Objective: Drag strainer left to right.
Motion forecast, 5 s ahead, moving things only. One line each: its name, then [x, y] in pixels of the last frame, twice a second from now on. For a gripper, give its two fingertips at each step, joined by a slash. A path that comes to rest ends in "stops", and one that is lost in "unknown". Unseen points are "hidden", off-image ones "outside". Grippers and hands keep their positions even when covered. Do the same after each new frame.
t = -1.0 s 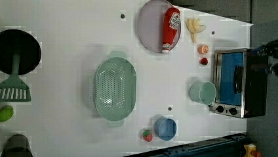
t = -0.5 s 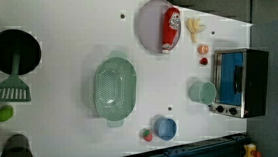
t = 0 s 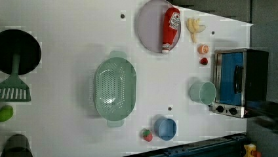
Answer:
green oval strainer: [115, 89] [115, 89] [115, 89] [115, 89] [116, 89] [124, 88] [133, 87] [148, 86] [159, 85] [168, 87] [180, 85]
black robot gripper: [247, 103]/[251, 121] [154, 98]/[172, 115] [133, 87]/[144, 107] [120, 82]/[126, 102] [116, 83]/[122, 102] [126, 80]/[130, 100] [137, 78]/[140, 97] [151, 77]/[153, 95] [161, 75]/[162, 93] [167, 77]/[169, 94] [180, 76]/[182, 93]

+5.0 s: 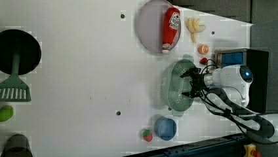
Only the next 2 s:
green oval strainer: [180, 85] [187, 85] [190, 85] stops
black robot gripper: [180, 76]/[182, 93] [184, 78]/[186, 95] [188, 79]/[193, 95] [215, 72]/[222, 91] [249, 72]/[256, 94]

